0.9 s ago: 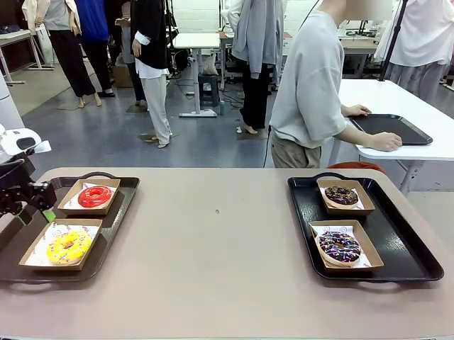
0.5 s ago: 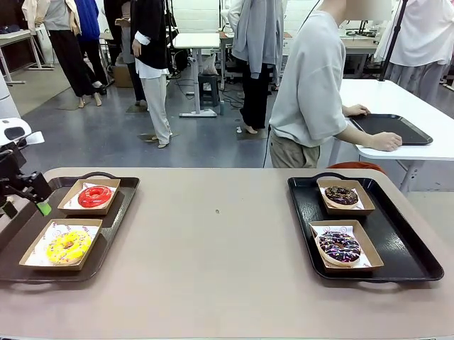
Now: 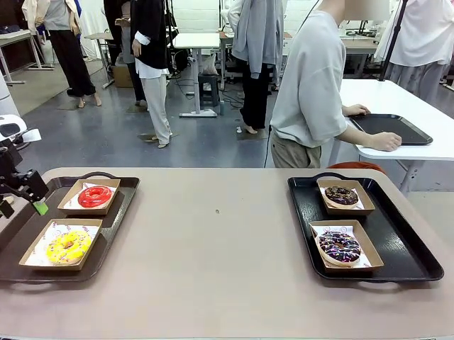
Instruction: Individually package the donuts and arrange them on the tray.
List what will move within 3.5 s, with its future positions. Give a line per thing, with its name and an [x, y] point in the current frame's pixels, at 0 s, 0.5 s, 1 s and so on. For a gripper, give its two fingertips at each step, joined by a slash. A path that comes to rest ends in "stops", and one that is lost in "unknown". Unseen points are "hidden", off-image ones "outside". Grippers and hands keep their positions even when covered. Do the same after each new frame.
robot's left gripper: [41, 214]/[10, 217] [28, 182]/[2, 195] outside outside outside outside stops

